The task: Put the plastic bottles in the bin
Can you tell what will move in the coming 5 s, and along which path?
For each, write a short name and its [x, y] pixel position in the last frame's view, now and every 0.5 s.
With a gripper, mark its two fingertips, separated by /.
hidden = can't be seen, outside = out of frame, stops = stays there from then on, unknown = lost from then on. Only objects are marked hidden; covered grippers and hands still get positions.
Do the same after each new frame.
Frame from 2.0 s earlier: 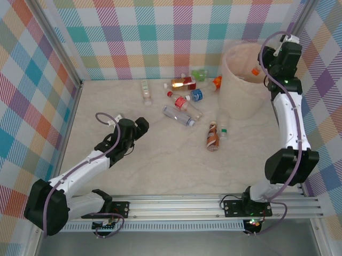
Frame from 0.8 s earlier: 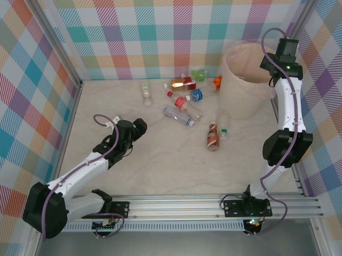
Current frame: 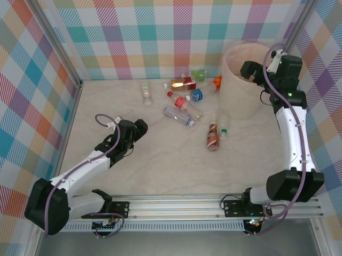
clear tea bottle with white label: [146, 92] [146, 92] [146, 92] hidden hidden hidden [144, 98] [157, 102] [177, 107] [186, 109] [194, 112]
robot's left gripper: [128, 136]/[141, 124] [132, 135]/[146, 123] [134, 118]/[150, 109] [139, 100]/[154, 95] [142, 104]/[152, 102] [143, 106]/[149, 104] [143, 107]/[149, 105] [160, 118]/[167, 117] [173, 125]/[180, 127] [183, 126]/[190, 129] [182, 126]/[191, 130]
robot's right gripper: [246, 66]/[264, 73] [230, 91]/[244, 98] [216, 108]/[229, 116] [217, 106]/[230, 114] [218, 106]/[233, 114] [218, 107]/[232, 114] [208, 109]/[221, 116] [198, 103]/[209, 111] [194, 95]/[202, 103] [191, 99]/[198, 104] [192, 100]/[197, 104]

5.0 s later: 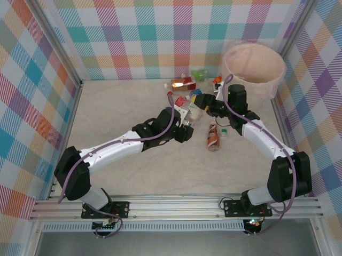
clear tea bottle with white label: [194, 112] [198, 111] [205, 100] [232, 70] [251, 59] [256, 65] hidden hidden hidden hidden hidden
robot's left gripper: [182, 126]/[191, 130] [165, 121]/[184, 128] [123, 124]/[143, 116] [120, 129]/[139, 120] [119, 129]/[138, 120] [120, 130]/[139, 121] [121, 130]/[140, 121] [121, 131]/[140, 122] [123, 132]/[142, 124] stops
robot's right gripper: [192, 100]/[197, 104] [198, 100]/[205, 103] [205, 84]/[214, 86] [236, 48]/[246, 52] [261, 41]/[271, 46] [251, 61]/[266, 65] [249, 60]/[267, 66] [246, 55]/[265, 62] [226, 67]/[243, 72] [212, 97]/[228, 101] [211, 117]/[229, 123]

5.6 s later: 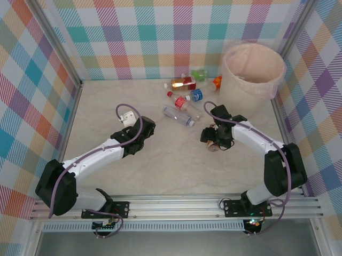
brown coffee bottle: [213, 137] [213, 137] [213, 137] [212, 137] [210, 121] [208, 90] [210, 53] [237, 40] [265, 47] [240, 64] [241, 73]
robot's left gripper: [126, 132]/[144, 124] [126, 132]/[144, 124] [126, 132]/[144, 124] [126, 132]/[144, 124] [127, 131]/[145, 122] [125, 128]/[143, 119] [124, 128]/[142, 118] [121, 130]/[138, 119] stops
robot's right gripper: [204, 140]/[220, 144] [203, 145]/[217, 147] [204, 145]/[216, 147] [205, 145]/[215, 147] [201, 130]/[211, 132] [196, 103]/[205, 105] [198, 63]/[208, 63] [227, 53]/[238, 56] [250, 58]/[259, 63] [243, 51]/[254, 62] [245, 50]/[257, 61]

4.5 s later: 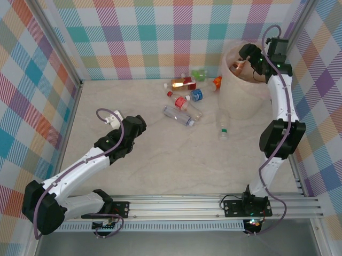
brown coffee bottle: [240, 64] [241, 73] stops
robot's left gripper: [120, 131]/[137, 119] [120, 132]/[137, 120] [125, 134]/[142, 124] [132, 133]/[148, 123] [143, 132]/[159, 123] [161, 124]/[176, 114] [166, 120]/[180, 110] [161, 117]/[172, 109] [166, 114]/[174, 108] [165, 107]/[173, 103] [177, 102]/[184, 101]
robot's right gripper: [243, 51]/[254, 62] [245, 50]/[257, 62] [242, 61]/[254, 72] [225, 84]/[238, 91] [205, 96]/[219, 99] [204, 101]/[219, 105] [206, 103]/[222, 107] [207, 103]/[223, 108] [207, 103]/[223, 107] [200, 108]/[214, 110] [188, 115]/[198, 116]

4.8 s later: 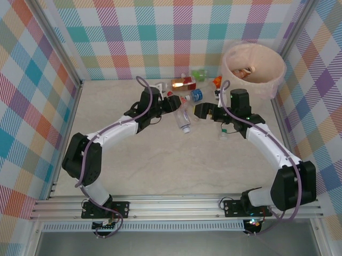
clear bluish bottle with white cap: [181, 115] [185, 116] [189, 116] [193, 115] [200, 102] [215, 74] [237, 57] [257, 50] [265, 60] [262, 74] [261, 77]
robot's left gripper: [172, 102]/[180, 100] [181, 103]/[188, 102] [179, 102]/[190, 101] [171, 99]/[185, 96] [131, 114]/[147, 102] [119, 123]/[134, 110] [118, 124]/[133, 111] [118, 125]/[133, 111] [120, 126]/[135, 112] [122, 127]/[137, 114] [123, 127]/[139, 115]
robot's right gripper: [194, 110]/[205, 112] [180, 118]/[188, 120] [181, 118]/[185, 118] [186, 117]/[191, 117] [193, 106]/[200, 106] [207, 76]/[215, 77] [232, 52]/[241, 54] [253, 49]/[263, 52] [263, 57]/[275, 58] [265, 59]/[284, 60] [258, 59]/[278, 63]

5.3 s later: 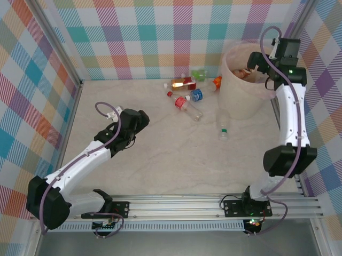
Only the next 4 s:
clear water bottle with green label: [223, 125] [223, 125] [223, 125] [223, 125] [223, 125] [222, 125] [219, 124] [216, 119] [212, 110]
robot's left gripper: [126, 128]/[141, 116] [132, 128]/[147, 116] [138, 125]/[153, 114] [134, 126]/[149, 115] [134, 127]/[150, 115] [135, 126]/[150, 114] [136, 126]/[150, 115] [135, 126]/[150, 115] [144, 121]/[158, 112]
robot's right gripper: [255, 59]/[276, 65] [237, 78]/[252, 86] [213, 103]/[229, 107] [213, 119]/[229, 123] [216, 125]/[230, 129] [216, 124]/[227, 127] [213, 125]/[223, 128] [209, 120]/[218, 122] [204, 112]/[213, 113]

